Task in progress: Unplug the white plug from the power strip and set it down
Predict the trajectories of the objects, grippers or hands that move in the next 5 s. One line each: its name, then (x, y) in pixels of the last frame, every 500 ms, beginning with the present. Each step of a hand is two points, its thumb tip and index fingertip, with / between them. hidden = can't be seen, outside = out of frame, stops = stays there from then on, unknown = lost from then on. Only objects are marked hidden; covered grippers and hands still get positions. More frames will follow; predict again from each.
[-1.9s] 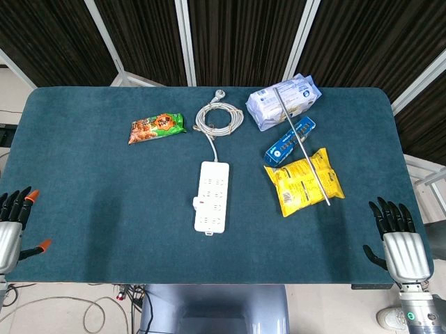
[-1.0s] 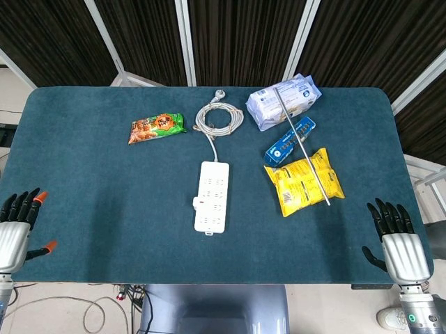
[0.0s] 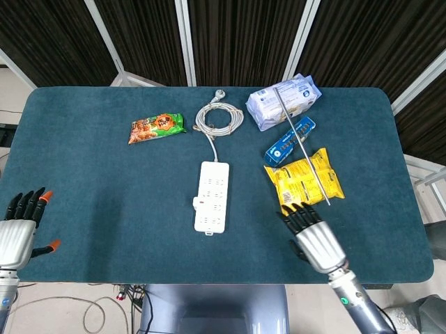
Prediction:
left hand: (59, 241)/(51, 192) (76, 225)/(70, 179) (125, 200)/(130, 157) (160, 195)/(169, 154) (183, 195)/(194, 156) (195, 202)/(207, 164) (197, 210)/(210, 175) (201, 215)/(213, 187) (202, 214)/(209, 194) stops
right hand: (291, 241)/(277, 213) (251, 255)/(233, 232) (239, 260)/(221, 235) (232, 257)/(215, 235) (221, 255)/(206, 233) (215, 254)/(201, 232) stops

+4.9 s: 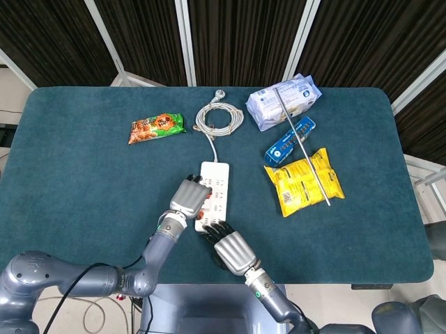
white plug: (202, 204) (202, 204) (203, 204) (203, 204) (203, 203) (204, 204) (204, 204) (204, 203) (204, 202) (207, 202) (212, 192)
left hand: (202, 214)/(208, 197) (203, 214)/(209, 197) (204, 214)/(210, 197) (205, 213)/(211, 197) (206, 212)/(210, 196) (206, 212)/(211, 196) (206, 212)/(209, 196) (206, 212)/(209, 196) (207, 211)/(210, 195) (208, 211)/(212, 195) (211, 201)/(213, 184)

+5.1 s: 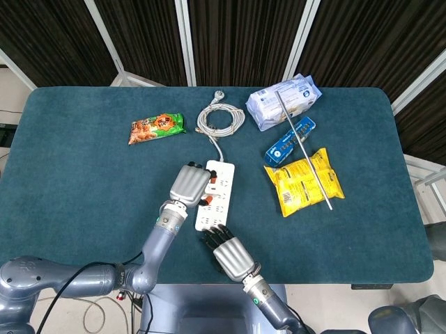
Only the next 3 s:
white plug: (213, 189) (198, 176) (180, 177) (160, 184) (135, 186) (128, 194) (128, 194)
left hand: (211, 198)/(213, 182) (196, 185)/(197, 168) (178, 186)/(180, 169) (160, 194)/(161, 171) (140, 202)/(138, 157) (107, 220)/(96, 172) (73, 245)/(56, 197)
right hand: (213, 260)/(201, 238) (213, 256)/(199, 235) (224, 236)/(206, 206) (254, 216)/(240, 184) (292, 205)/(287, 170) (330, 220)/(332, 182) (355, 241)/(363, 202)

